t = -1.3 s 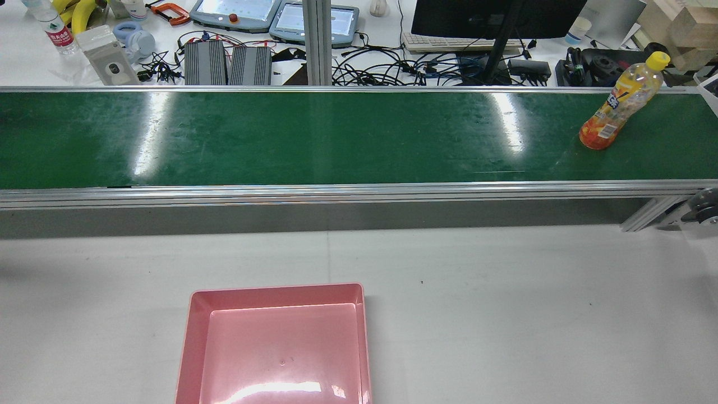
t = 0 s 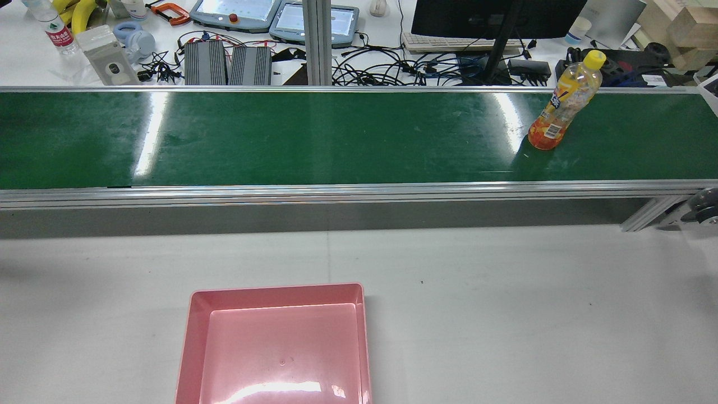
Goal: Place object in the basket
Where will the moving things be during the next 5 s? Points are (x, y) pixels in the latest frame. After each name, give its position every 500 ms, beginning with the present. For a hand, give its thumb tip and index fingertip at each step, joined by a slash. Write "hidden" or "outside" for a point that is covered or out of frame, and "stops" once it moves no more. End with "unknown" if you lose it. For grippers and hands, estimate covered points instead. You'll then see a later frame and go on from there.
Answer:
orange drink bottle with yellow cap: (567, 101) (548, 101) (527, 101) (499, 100) (471, 100) (454, 100) (428, 100) (403, 100) (382, 100) (362, 99) (342, 99)
left five-fingered robot hand: outside (0, 54)/(30, 18) (0, 54)/(30, 18) (0, 53)/(32, 17) (0, 52)/(35, 16) (0, 52)/(36, 16) (0, 52)/(37, 16) (0, 52)/(37, 16) (0, 53)/(40, 17) (3, 57)/(43, 21) (14, 59)/(54, 25)

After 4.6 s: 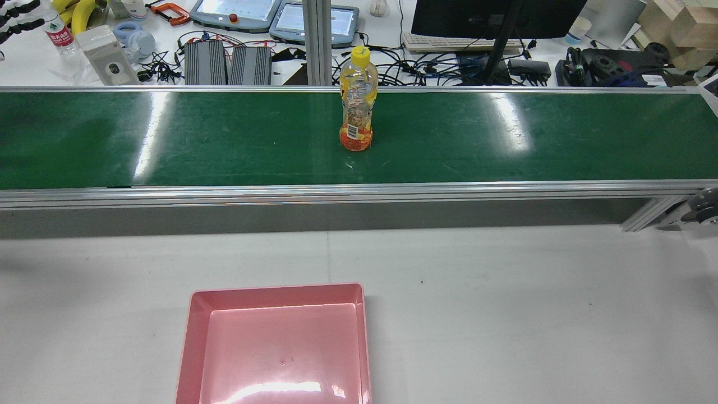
orange drink bottle with yellow cap: (358, 99) (337, 99) (302, 99) (272, 99) (254, 98) (221, 98) (213, 94) (208, 90) (230, 108) (262, 134) (294, 160)
left five-fingered robot hand: (3, 57)/(44, 21) (17, 60)/(56, 26) (75, 73)/(112, 45) (140, 89)/(175, 63) (164, 91)/(199, 65) (196, 100)/(232, 59) (212, 100)/(235, 66) (225, 98)/(235, 74) (252, 119)/(259, 97) (284, 148)/(293, 126) (316, 177)/(327, 154)

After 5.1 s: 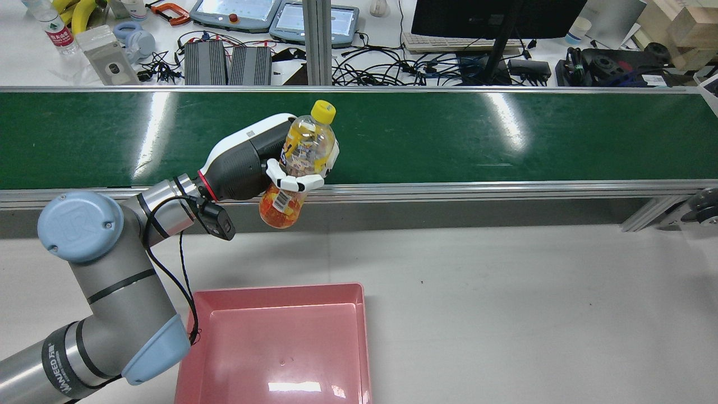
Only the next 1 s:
orange drink bottle with yellow cap: (300, 165) (329, 252) (353, 281)
left five-fingered robot hand: (322, 182)/(333, 159) (346, 275)/(362, 244) (332, 299)/(376, 235)

